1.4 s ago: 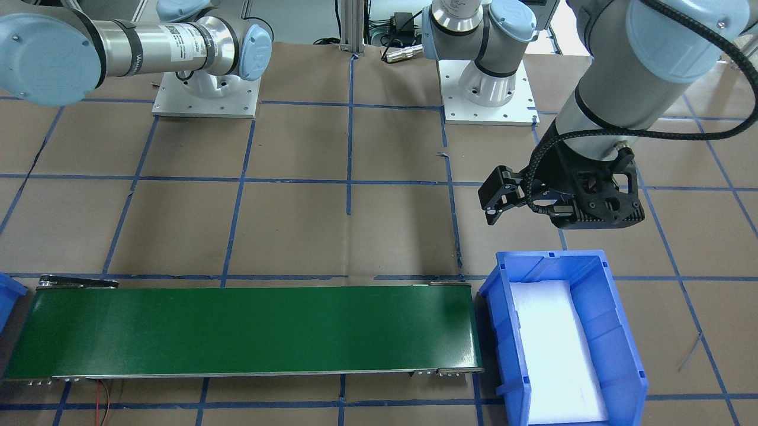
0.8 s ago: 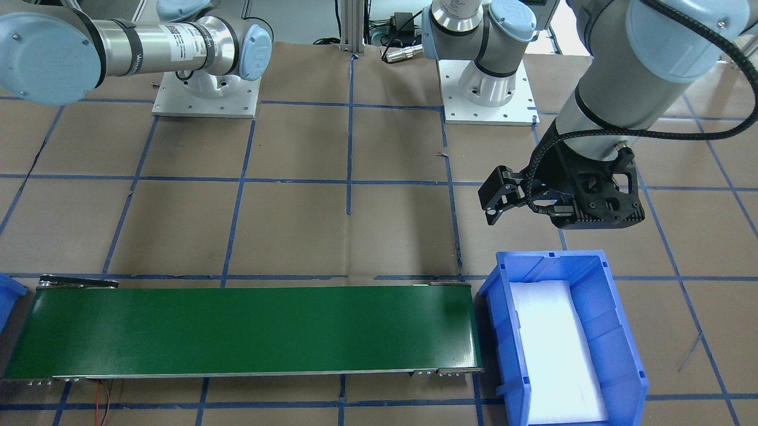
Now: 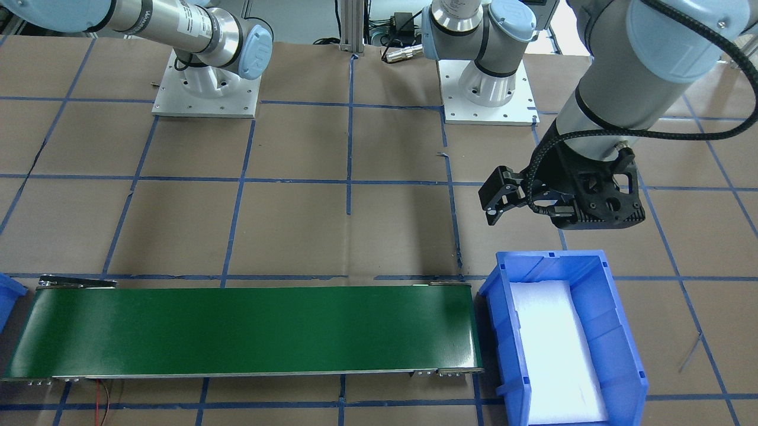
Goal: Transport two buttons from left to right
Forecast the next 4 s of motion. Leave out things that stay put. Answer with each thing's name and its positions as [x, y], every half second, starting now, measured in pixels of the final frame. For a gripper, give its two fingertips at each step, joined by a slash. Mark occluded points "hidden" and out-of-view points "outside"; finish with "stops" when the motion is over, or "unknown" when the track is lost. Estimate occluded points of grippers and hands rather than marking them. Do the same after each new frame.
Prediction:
robot's right gripper: outside outside [56, 283]/outside [145, 204]/[74, 211] [175, 164]/[111, 168] [172, 143]/[108, 144] [172, 142]/[108, 143] [170, 151]/[105, 153] [171, 153]/[106, 155]

